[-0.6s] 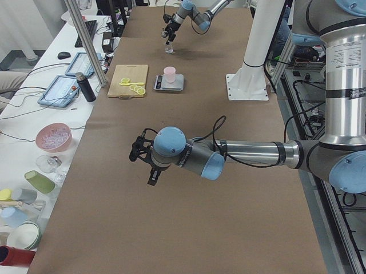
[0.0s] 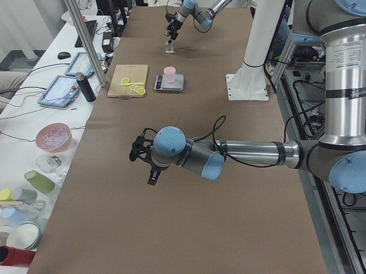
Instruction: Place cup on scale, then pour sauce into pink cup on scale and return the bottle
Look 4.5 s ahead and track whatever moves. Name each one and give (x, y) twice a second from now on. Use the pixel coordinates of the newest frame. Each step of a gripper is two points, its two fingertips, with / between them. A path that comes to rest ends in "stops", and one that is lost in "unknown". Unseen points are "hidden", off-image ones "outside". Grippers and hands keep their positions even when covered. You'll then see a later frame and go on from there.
robot's right gripper: (169, 44)/(166, 38) (174, 41)/(171, 35) (180, 40)/(176, 34) (184, 29)/(181, 24) (177, 18)/(175, 14) (167, 14)/(167, 10) (161, 10)/(160, 6) (167, 6)/(166, 2) (170, 5)/(169, 1) (172, 5)/(171, 1)

